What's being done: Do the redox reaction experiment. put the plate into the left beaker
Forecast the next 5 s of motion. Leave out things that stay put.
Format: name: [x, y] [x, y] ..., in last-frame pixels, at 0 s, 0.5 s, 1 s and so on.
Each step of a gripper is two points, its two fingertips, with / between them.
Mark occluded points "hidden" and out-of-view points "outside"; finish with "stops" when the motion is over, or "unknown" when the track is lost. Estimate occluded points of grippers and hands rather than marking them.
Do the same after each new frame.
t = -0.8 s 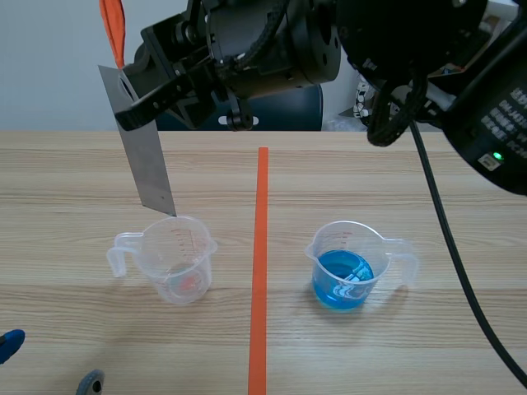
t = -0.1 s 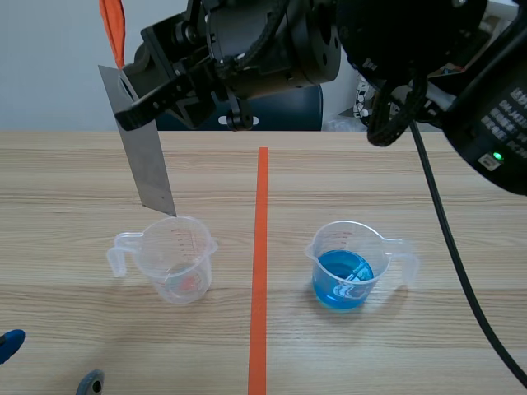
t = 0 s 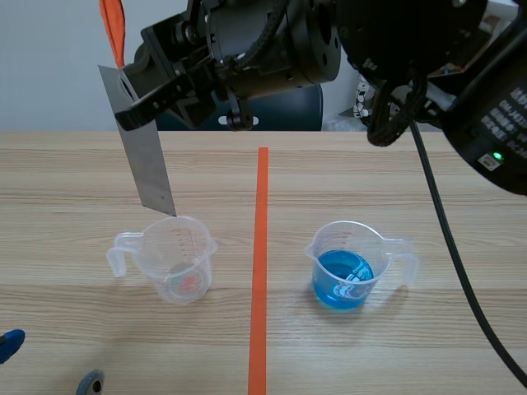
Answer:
metal plate with red tag: [138, 134] [140, 134] [154, 156] [169, 171] [168, 198] [168, 224] [165, 237] [161, 246] stops
robot's right gripper: [137, 85]/[138, 85] [138, 86]/[139, 85] [154, 113]/[154, 112] [171, 131]/[171, 130] [170, 182]/[170, 182] [166, 199]/[166, 199] [169, 204]/[169, 203] [158, 213]/[181, 193] [150, 232]/[197, 182] stops

